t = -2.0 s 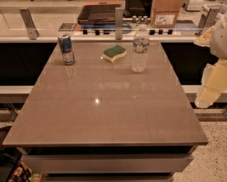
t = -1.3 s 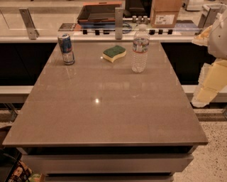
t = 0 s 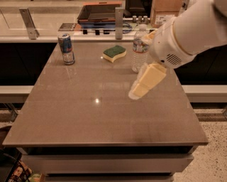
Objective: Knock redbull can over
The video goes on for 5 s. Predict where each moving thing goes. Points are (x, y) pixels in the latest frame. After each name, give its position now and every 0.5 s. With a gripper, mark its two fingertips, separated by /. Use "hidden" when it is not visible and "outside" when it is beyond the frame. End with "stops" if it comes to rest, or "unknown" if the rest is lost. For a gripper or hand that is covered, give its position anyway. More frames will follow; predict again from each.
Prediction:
robot gripper with yellow fingers: (132, 97)/(142, 39) (109, 90)/(128, 42) (95, 83)/(122, 45) (94, 71)/(124, 43) (94, 67)/(125, 42) (89, 65)/(121, 41) (79, 63)/(111, 39) (67, 64)/(100, 40) (57, 61)/(89, 38) (50, 55)/(84, 35) (48, 54)/(82, 35)

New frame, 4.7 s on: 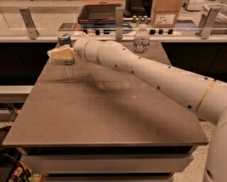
blue and silver Red Bull can: (66, 49) (66, 49) (66, 49) (66, 49) (65, 50) (63, 50) (63, 50) (63, 48) (63, 44) (72, 45) (76, 46)
robot gripper with yellow fingers: (49, 54)/(83, 34) (47, 54)/(81, 36) (48, 53)/(78, 38) (51, 50)/(72, 40) (54, 47)/(66, 42) (54, 47)/(63, 43) (54, 46)/(63, 43) (53, 45)/(62, 41) (53, 42)/(62, 38) (61, 43)/(69, 38) (66, 44)/(73, 39)

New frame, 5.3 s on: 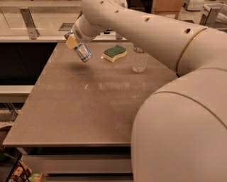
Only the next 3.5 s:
blue and silver Red Bull can: (78, 46) (76, 51) (75, 55) (73, 58) (71, 60) (70, 61) stops
robot gripper with yellow fingers: (68, 46)/(75, 40) (66, 51)/(73, 45) (65, 56)/(72, 49) (63, 61)/(70, 53) (62, 64)/(68, 56) (60, 66)/(67, 57) (60, 66)/(66, 58) (56, 69)/(69, 54)

